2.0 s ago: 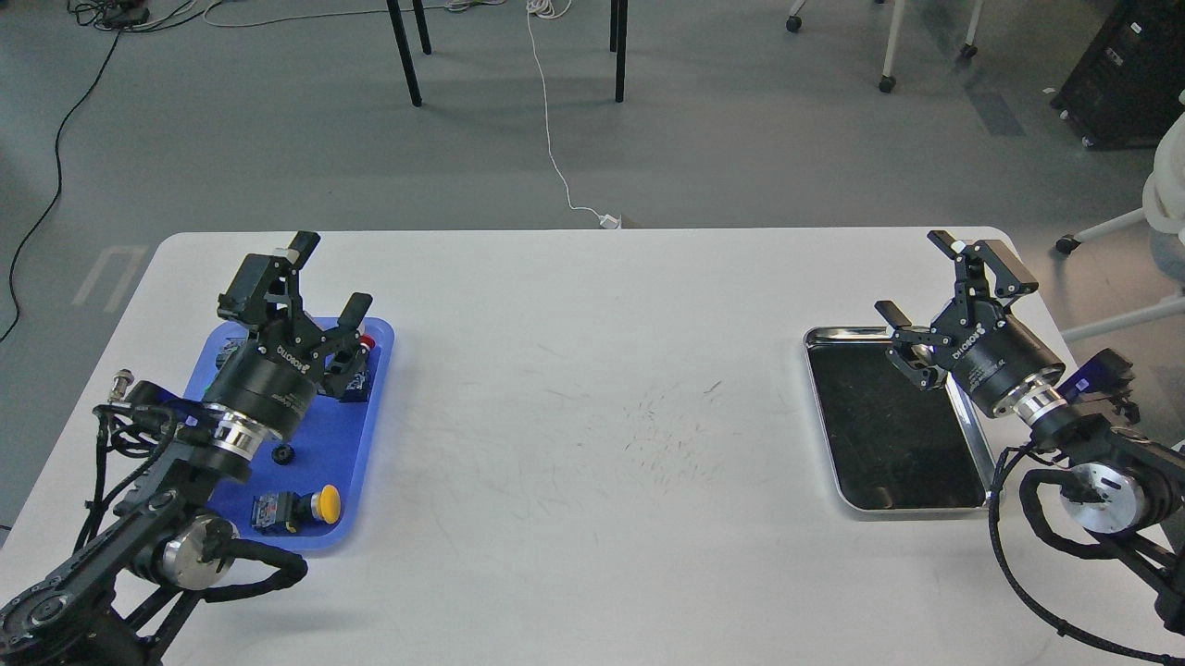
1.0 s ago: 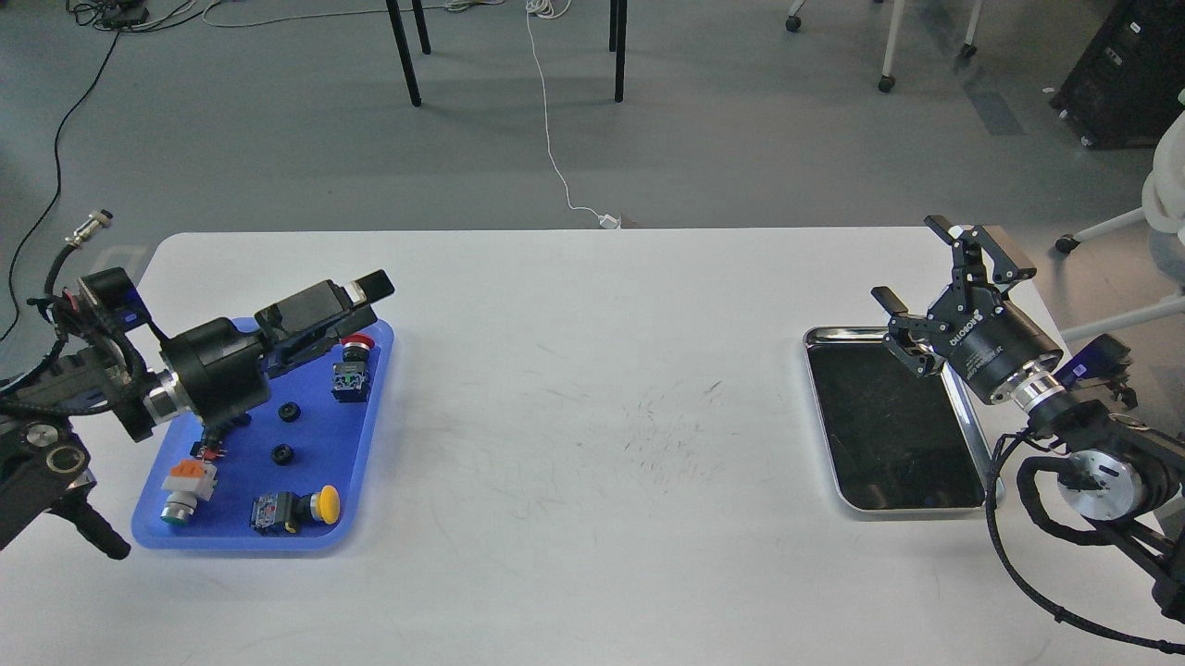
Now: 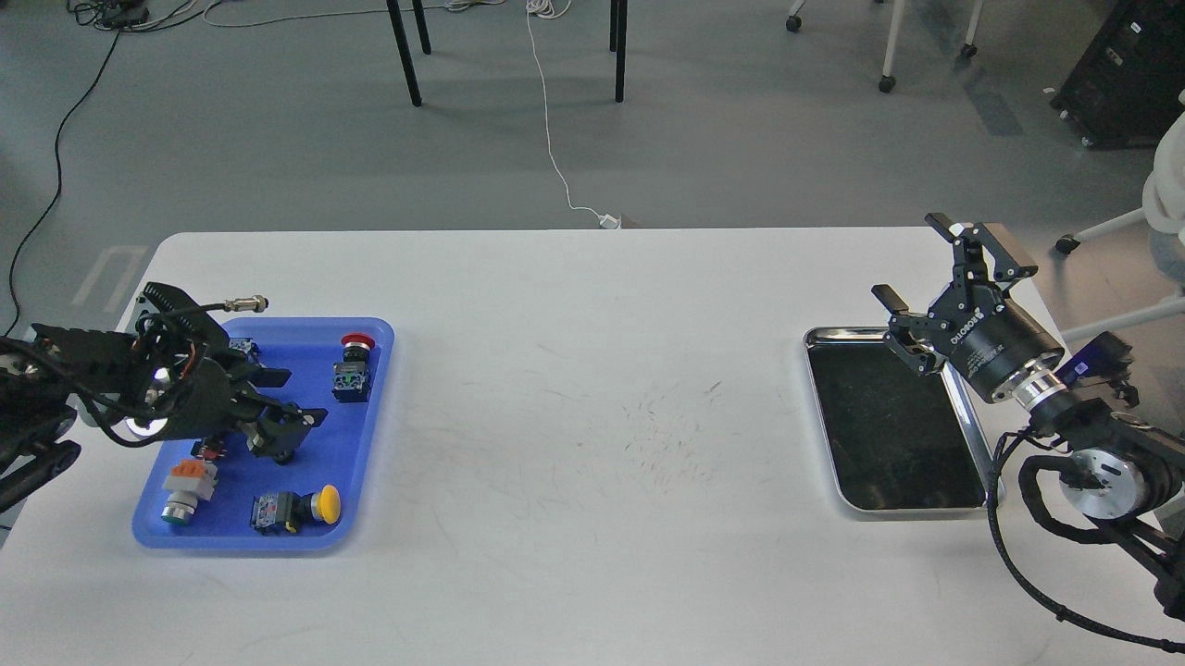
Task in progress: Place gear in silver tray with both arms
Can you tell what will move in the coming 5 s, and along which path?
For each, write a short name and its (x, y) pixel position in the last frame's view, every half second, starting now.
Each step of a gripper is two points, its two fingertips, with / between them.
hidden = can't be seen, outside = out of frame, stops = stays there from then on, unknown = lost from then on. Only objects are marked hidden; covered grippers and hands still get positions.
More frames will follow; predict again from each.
small black gear: hidden (289, 411) (289, 411) (313, 357) (511, 356) (652, 424) (658, 451) stops
robot's left gripper: (323, 416)/(290, 384) (310, 415)/(281, 391) (298, 419)/(288, 411) (316, 369)/(307, 360) (505, 334)/(498, 322) (661, 428)/(657, 415) (665, 459)/(661, 444) (671, 484)/(651, 418) (624, 252)/(581, 259) (367, 193)/(397, 252) (345, 184)/(389, 245)
robot's right gripper: (930, 217)/(879, 282) (932, 215)/(881, 280) (934, 211)/(883, 277) (936, 203)/(884, 269) (889, 82)/(843, 161) outside/(822, 76) (864, 4)/(826, 92) (869, 4)/(831, 92) (886, 97)/(866, 172) (752, 334)/(798, 328) (669, 442)/(698, 388)

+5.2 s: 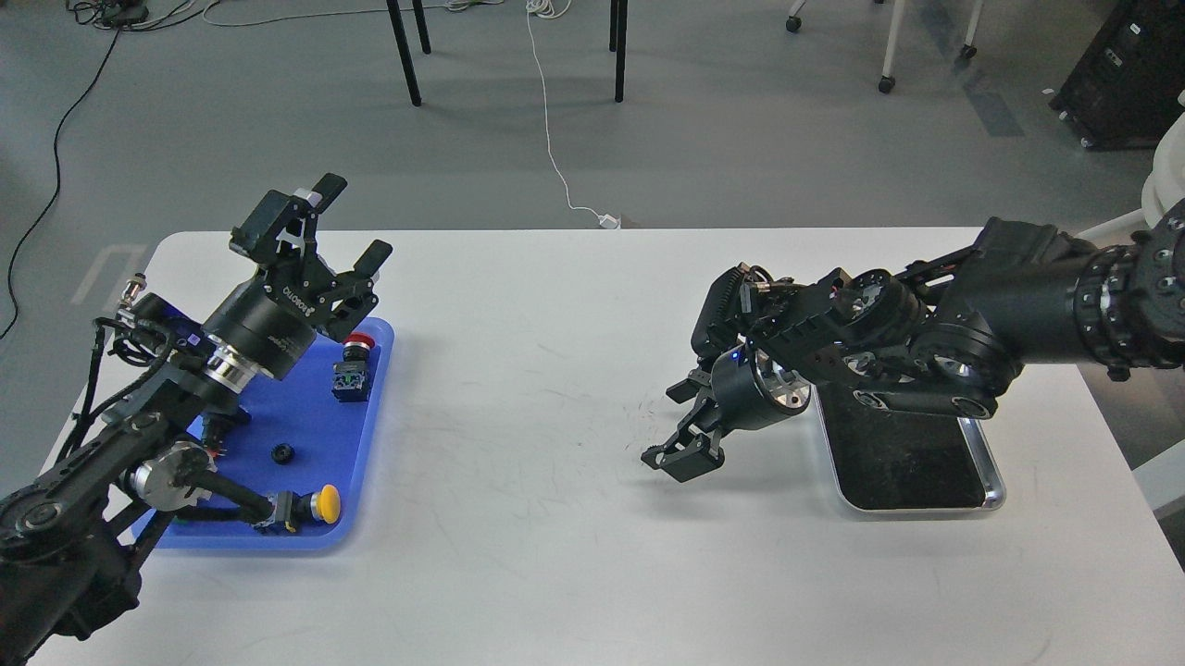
small black gear: (655, 455) (655, 455) (655, 455) (655, 455) (655, 455) (715, 435) (827, 400) (892, 384) (885, 392) stops
robot's left gripper: (336, 182)/(383, 243) (326, 181)/(374, 242) (326, 181)/(375, 242) (326, 181)/(375, 242) (326, 182)/(374, 243) (328, 185)/(376, 246) (337, 187)/(385, 248) (350, 188)/(397, 248) (344, 187)/(391, 247) (376, 188)/(399, 243) (357, 406)/(313, 364)
robot's right gripper: (654, 459)/(677, 402) (634, 469)/(648, 425) (647, 465)/(656, 441) (659, 466)/(665, 448) (661, 462)/(664, 453) (643, 426)/(647, 416) (816, 347)/(823, 339) (894, 393)/(904, 384) (864, 403)/(911, 364) (811, 252)/(844, 285) (815, 217)/(797, 283)

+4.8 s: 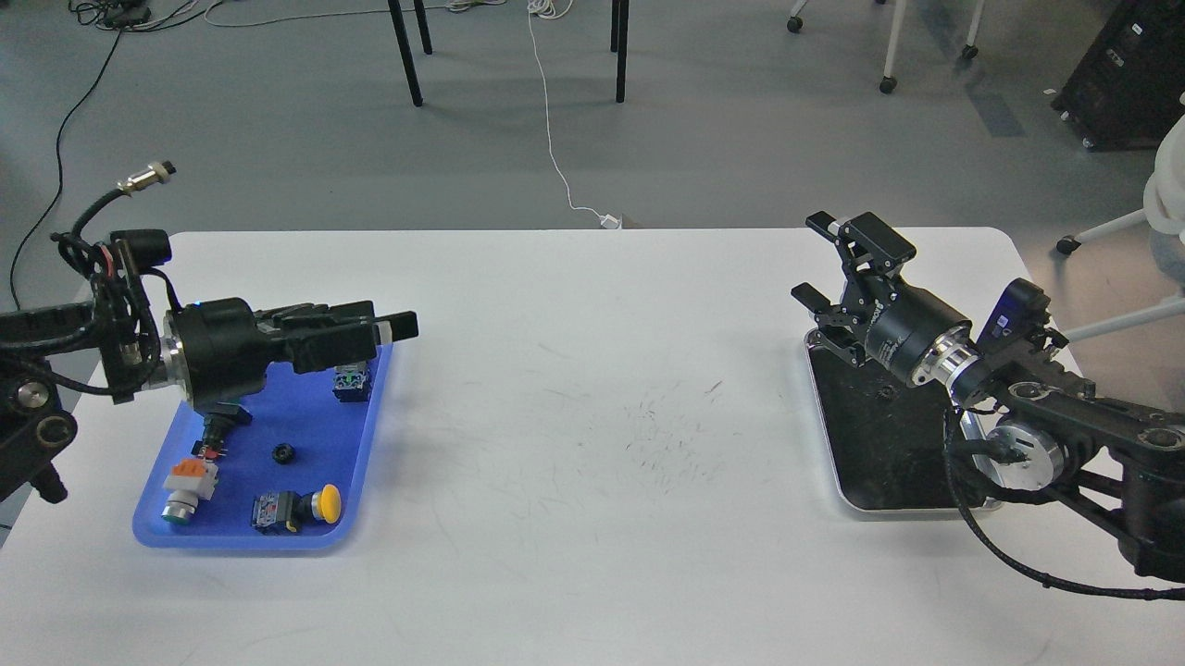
small black gear: (283, 453) hidden hidden (293, 445) (363, 383) (487, 344) (654, 435) (673, 475) (655, 466) stops
robot's left gripper: (411, 326)/(370, 316) (314, 459)/(281, 420) (311, 458)/(283, 430) (301, 466)/(288, 452) (307, 439)/(301, 433) (507, 345)/(502, 336) (691, 445)/(688, 435) (672, 478)/(669, 464) (666, 501)/(651, 440) (626, 360)/(581, 326) (424, 171)/(445, 232)
robot's right gripper: (813, 219)/(797, 284) (815, 217)/(796, 283) (821, 213)/(802, 279) (822, 212)/(802, 278) (822, 208)/(802, 275) (880, 25)/(826, 111) outside/(809, 59) outside/(817, 69) outside/(829, 70) (839, 98)/(823, 175) (713, 361)/(760, 349)

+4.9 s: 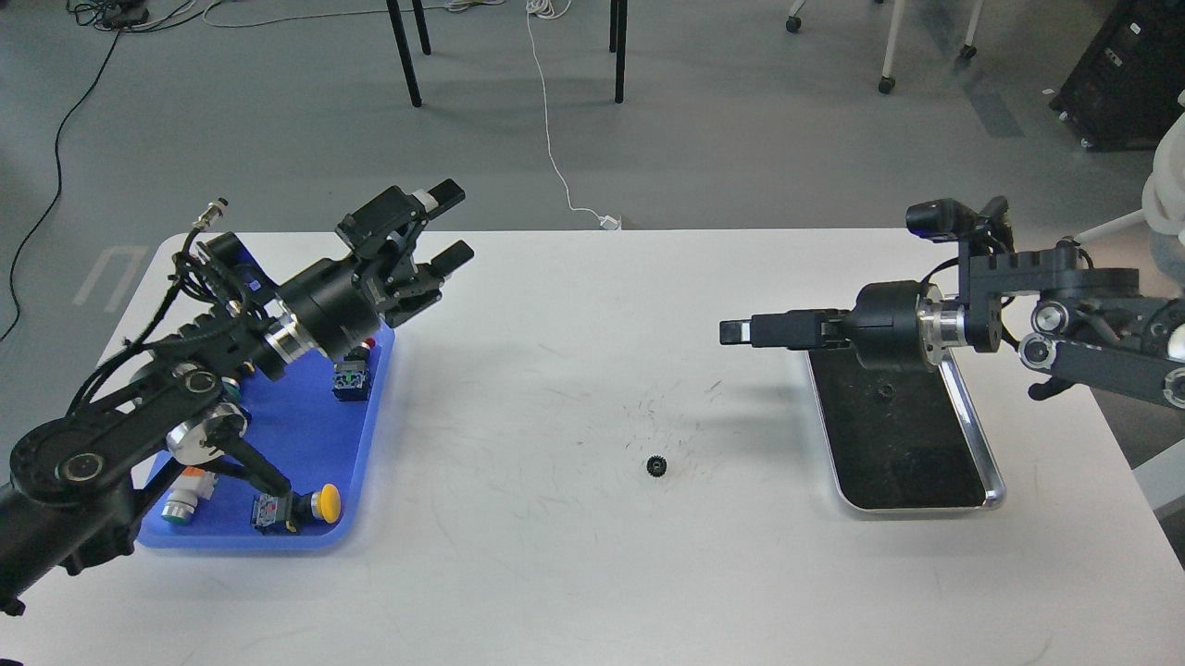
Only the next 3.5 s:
small black gear: (655, 466) (655, 466) (655, 466) (655, 466) (654, 468) (694, 462) (792, 451) (889, 440)
robot's left gripper: (444, 182)/(460, 241) (350, 131)/(399, 198) (351, 132)/(401, 199) (351, 132)/(401, 199) (355, 134)/(404, 201) (355, 134)/(404, 201) (377, 139)/(424, 207) (377, 138)/(425, 206)
robot's right gripper: (721, 339)/(767, 336) (664, 453)/(694, 398) (643, 500)/(662, 449) (639, 494)/(651, 460) (649, 481)/(654, 469) (680, 409)/(686, 397) (891, 422)/(900, 411) (890, 459)/(932, 415)

